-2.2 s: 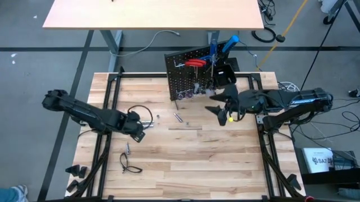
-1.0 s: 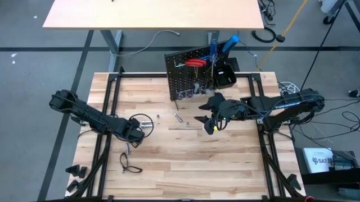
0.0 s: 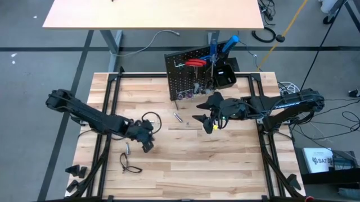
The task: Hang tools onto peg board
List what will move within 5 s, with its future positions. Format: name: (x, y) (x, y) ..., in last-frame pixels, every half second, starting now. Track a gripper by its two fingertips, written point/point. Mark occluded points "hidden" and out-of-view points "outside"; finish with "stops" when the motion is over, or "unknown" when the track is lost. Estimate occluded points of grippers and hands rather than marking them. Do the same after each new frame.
short chrome socket: hidden (166, 123) (166, 120) (166, 118) (166, 117) (172, 111) (205, 94) (223, 82) (221, 73) hidden hidden
robot's left gripper: (153, 138)/(153, 139) (168, 126)/(168, 127) (169, 119)/(168, 120) (168, 119)/(168, 120) (169, 119)/(168, 121) (167, 116)/(166, 119) (159, 115)/(160, 118) (153, 113)/(156, 117) stops
robot's right gripper: (193, 116)/(197, 107) (176, 127)/(176, 115) (165, 127)/(165, 115) (164, 122)/(165, 110) (163, 119)/(164, 113) (169, 111)/(170, 109) (203, 95)/(204, 93) (222, 84)/(223, 82) (224, 75)/(225, 73) (223, 74)/(226, 72) (221, 74)/(226, 70)

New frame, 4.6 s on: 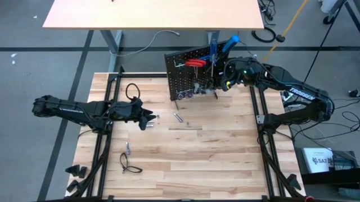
small chrome socket: (158, 116) (158, 116) (158, 116) (158, 116) hidden hidden (172, 112) (172, 110) (173, 106) (174, 103) (175, 103)
robot's left gripper: (153, 112)/(156, 116) (152, 113)/(154, 117) (153, 114)/(156, 120) (155, 113)/(158, 118) (157, 114)/(160, 119) (159, 116)/(161, 120) (166, 118)/(167, 120) (174, 105)/(174, 105) (177, 102)/(176, 102) stops
robot's right gripper: (222, 74)/(226, 71) (220, 76)/(225, 72) (214, 95)/(216, 90) (210, 114)/(212, 108) (202, 117)/(204, 112) (202, 117)/(204, 112) (202, 120)/(204, 114) (190, 128)/(191, 122) (177, 112)/(181, 105) (169, 111)/(173, 104) (175, 108)/(180, 102)

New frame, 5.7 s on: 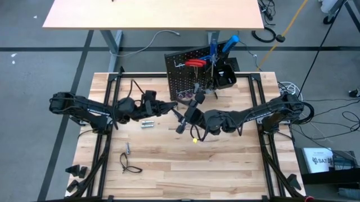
small chrome socket: (177, 104) (177, 105) (191, 100) (216, 91) (231, 76) (222, 74) (222, 75) stops
robot's left gripper: (177, 104)/(176, 104) (179, 106)/(177, 106) (179, 106)/(177, 106) (180, 112)/(179, 115) (174, 112)/(176, 117) (175, 115)/(176, 121) (174, 116)/(176, 122) (174, 116)/(175, 123) (171, 121)/(172, 129) (181, 127)/(181, 135) (187, 120)/(188, 127)
robot's right gripper: (171, 106)/(175, 99) (171, 104)/(173, 101) (182, 99)/(183, 97) (214, 92)/(215, 90) (228, 77)/(229, 75) (223, 76)/(224, 75) (224, 72)/(227, 70) (222, 72)/(230, 68) (216, 88)/(222, 83) (213, 117)/(217, 110) (207, 133)/(210, 127)

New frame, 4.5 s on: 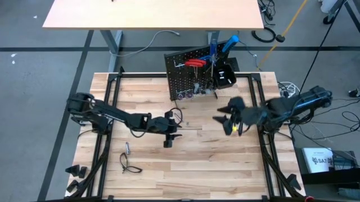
tiny metal socket: (187, 123) (187, 123) (187, 123) (188, 124) (190, 120) (188, 107) (186, 105) (186, 106) (186, 106) (206, 95) (231, 81)
robot's left gripper: (181, 127)/(181, 135) (187, 120)/(188, 127) (189, 121)/(190, 127) (189, 125)/(189, 128) (193, 122)/(193, 123) (188, 108)/(187, 109) (186, 105)/(186, 106) (187, 106)/(186, 107) (189, 107)/(187, 108) (186, 110)/(185, 111) (178, 116)/(179, 121)
robot's right gripper: (213, 117)/(217, 110) (207, 133)/(210, 127) (207, 134)/(210, 128) (207, 134)/(210, 128) (205, 133)/(206, 126) (197, 120)/(200, 109) (178, 113)/(183, 103) (179, 107)/(182, 102) (182, 104)/(183, 101) (195, 97)/(196, 95) (228, 81)/(230, 80)

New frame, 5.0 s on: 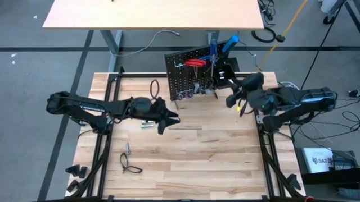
tiny metal socket: (231, 81) (225, 75) hidden hidden hidden hidden hidden hidden hidden hidden hidden
long chrome socket: (147, 122) hidden hidden hidden hidden hidden hidden (147, 122) (147, 122) (157, 120) (175, 115)
long chrome socket: (147, 126) (147, 126) hidden hidden hidden hidden hidden (147, 126) (147, 125) (151, 133) (163, 141)
robot's left gripper: (178, 116)/(179, 121) (175, 119)/(177, 125) (175, 124)/(176, 130) (166, 126)/(168, 133) (156, 121)/(158, 127) (149, 115)/(151, 121) (145, 116)/(147, 122) (142, 118)/(144, 124) (143, 123)/(144, 125) (154, 121)/(155, 122) (174, 118)/(174, 120)
robot's right gripper: (228, 81)/(230, 80) (224, 75)/(225, 74) (222, 73)/(229, 69) (217, 84)/(222, 79) (210, 107)/(212, 101) (197, 123)/(199, 115) (189, 129)/(191, 121) (189, 128)/(191, 121) (188, 128)/(190, 121) (188, 128)/(190, 121) (181, 124)/(183, 116)

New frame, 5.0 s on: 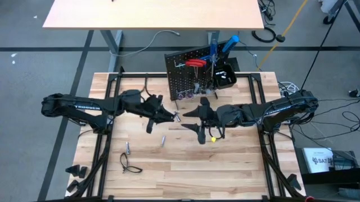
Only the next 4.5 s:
long chrome socket: (175, 115) (175, 114) (176, 112) (183, 107) (219, 84) (222, 77) hidden hidden hidden (221, 80)
long chrome socket: (163, 141) (172, 137) (180, 133) (187, 129) (190, 125) (190, 123) stops
robot's left gripper: (174, 118)/(174, 120) (177, 117)/(177, 118) (179, 115)/(178, 117) (179, 111)/(178, 118) (175, 116)/(175, 123) (175, 114)/(176, 121) (175, 117)/(175, 123) (173, 119)/(173, 126) (169, 122)/(168, 130) (142, 135)/(148, 139)
robot's right gripper: (181, 124)/(183, 116) (176, 116)/(177, 108) (174, 111)/(175, 107) (181, 105)/(181, 104) (223, 76)/(224, 75) (222, 70)/(223, 70) (218, 72)/(226, 69) (222, 76)/(229, 71) (215, 103)/(219, 96) (203, 119)/(206, 110)

